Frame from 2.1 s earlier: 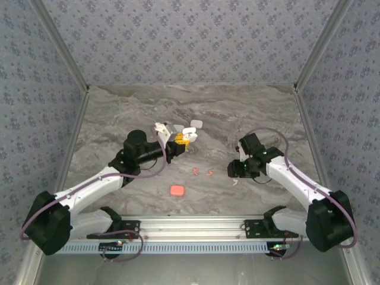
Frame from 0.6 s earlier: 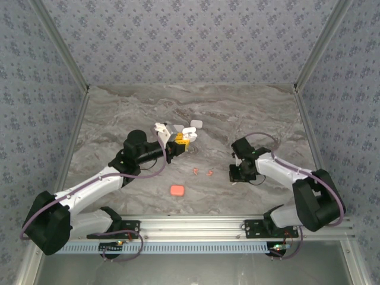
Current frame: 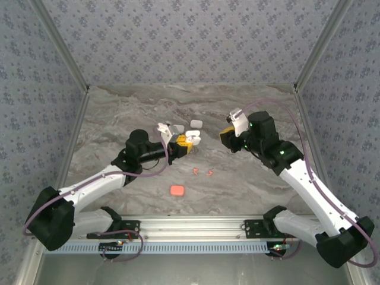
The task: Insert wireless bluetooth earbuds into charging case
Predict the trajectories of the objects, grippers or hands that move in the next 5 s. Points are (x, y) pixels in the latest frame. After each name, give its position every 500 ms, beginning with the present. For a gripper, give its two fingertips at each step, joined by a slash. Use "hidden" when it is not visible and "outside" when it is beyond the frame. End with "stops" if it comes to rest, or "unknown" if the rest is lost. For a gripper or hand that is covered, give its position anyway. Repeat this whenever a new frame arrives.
white charging case: (193, 138) (196, 139) (196, 139) (196, 139) (195, 136) (196, 135) (196, 137) (188, 137) (182, 140) stops
robot's left gripper: (191, 139)/(193, 142) (194, 140)/(195, 143) (194, 140)/(195, 143) (194, 140)/(195, 143) (194, 136)/(196, 140) (195, 136)/(196, 139) (196, 138)/(197, 141) (186, 134)/(188, 136) (180, 140)/(182, 140) (174, 142)/(182, 141) (158, 129)/(173, 128)
robot's right gripper: (219, 135)/(223, 132) (200, 135)/(203, 130) (198, 136)/(201, 132) (195, 140)/(200, 132) (202, 130)/(212, 117) (190, 140)/(196, 131) (195, 145)/(201, 135) (214, 135)/(231, 126) (225, 134)/(242, 131) (225, 134)/(242, 133) (196, 175)/(208, 158)

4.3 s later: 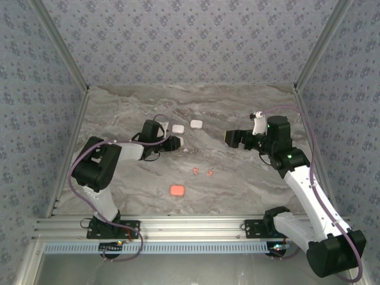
orange charging case: (177, 191) (177, 191) (177, 191) (177, 191) (179, 181) (183, 165) (188, 146) (193, 132) (194, 134) (196, 136) (193, 136)
robot's left gripper: (176, 141)/(181, 141) (167, 138)/(180, 137) (140, 127)/(157, 124) (132, 132)/(150, 127) (133, 132)/(151, 128) (153, 124)/(166, 126) (185, 129)/(190, 136) (193, 132)/(195, 135) (195, 133)/(196, 135) (196, 135)/(197, 139) (194, 136)/(196, 140)
robot's right gripper: (225, 134)/(242, 132) (212, 148)/(228, 139) (187, 200)/(192, 179) (179, 201)/(180, 183) (178, 194)/(179, 185) (193, 151)/(196, 142) (196, 143)/(199, 134) (193, 141)/(196, 131) (193, 142)/(201, 124) (199, 147)/(208, 125) (200, 140)/(209, 122)

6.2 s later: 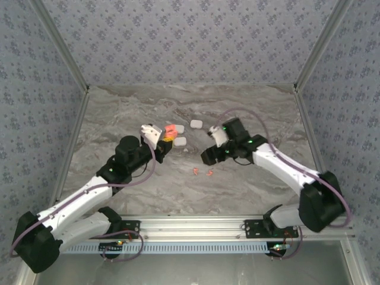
orange charging case: (171, 132) (169, 131) (166, 131) (164, 130) (166, 131) (176, 134) (188, 138) (192, 140) (192, 140) (190, 138) (184, 134)
orange earbud: (195, 171) hidden hidden hidden hidden hidden (191, 138) (190, 139) (188, 141) hidden (181, 135)
robot's left gripper: (169, 133)/(172, 135) (163, 132)/(166, 133) (162, 132)/(166, 134) (162, 132)/(165, 133) (163, 132)/(166, 133) (180, 137)/(183, 139) (191, 140)/(192, 143) (191, 141)/(193, 144) (192, 141)/(193, 144) (191, 140)/(193, 143) (179, 134)/(182, 136)
robot's right gripper: (201, 158)/(211, 152) (188, 171)/(194, 166) (187, 172)/(192, 167) (192, 174)/(196, 170) (197, 170)/(199, 168) (203, 136)/(205, 133) (193, 134)/(195, 131) (191, 136)/(193, 133) (189, 139)/(191, 136) (192, 138)/(198, 130) (211, 149)/(219, 146)

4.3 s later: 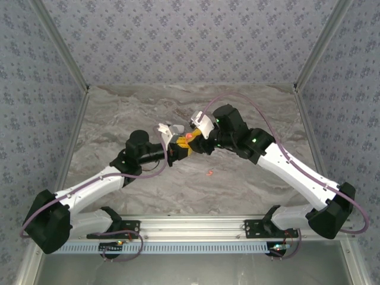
orange charging case: (192, 140) (186, 135) (179, 132) (179, 132) (178, 132) (176, 132) stops
orange earbud: hidden (184, 136) (178, 134) (177, 134) (176, 134) (175, 134) stops
robot's left gripper: (192, 141)/(193, 144) (184, 135)/(187, 138) (178, 133)/(180, 136) (178, 133)/(180, 136) (177, 134)/(180, 136) (177, 134)/(180, 137) (174, 133)/(177, 136) stops
robot's right gripper: (187, 142)/(191, 136) (209, 132)/(217, 127) (210, 166)/(218, 163) (207, 176)/(216, 175) (202, 175)/(210, 173) (197, 172)/(205, 170) (193, 167)/(202, 163) (197, 170)/(207, 165) (203, 175)/(213, 169) (204, 172)/(213, 168) (202, 172)/(209, 169)

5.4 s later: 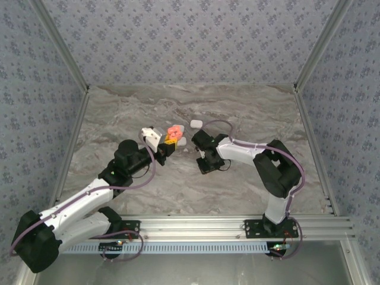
orange charging case: (175, 133) (182, 134) (190, 136) (190, 136) (190, 136) (191, 135) (191, 133) (191, 132) (192, 136) (198, 134) (200, 136)
orange earbud: (173, 135) (180, 136) (187, 137) (187, 137) (187, 137) (188, 137) (188, 134) (188, 134) hidden hidden hidden
robot's left gripper: (173, 134)/(176, 137) (177, 136)/(180, 139) (189, 137)/(191, 140) (190, 137)/(192, 140) (190, 137)/(192, 140) (190, 136)/(192, 139) (190, 134)/(192, 137) (190, 134)/(192, 137) (191, 135)/(193, 138) (196, 134)/(199, 136) (200, 133)/(203, 133)
robot's right gripper: (203, 172)/(208, 170) (206, 152)/(210, 151) (200, 127)/(204, 123) (193, 132)/(196, 128) (193, 133)/(197, 129) (190, 138)/(198, 129) (197, 133)/(207, 124) (187, 141)/(193, 131) (192, 143)/(201, 131) (218, 131)/(238, 123) (220, 136)/(240, 130)

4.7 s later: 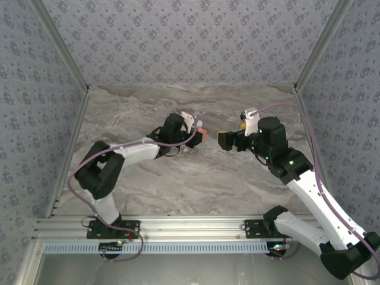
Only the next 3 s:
robot's left gripper: (200, 132)/(203, 133) (199, 135)/(201, 136) (193, 135)/(201, 136) (166, 116)/(184, 119) (123, 131)/(146, 130) (108, 137)/(131, 135) (109, 141)/(130, 140)
robot's right gripper: (219, 134)/(239, 127) (220, 136)/(241, 130) (230, 131)/(251, 128) (259, 121)/(282, 126) (262, 143)/(284, 147) (252, 140)/(273, 140) (251, 138)/(270, 138)

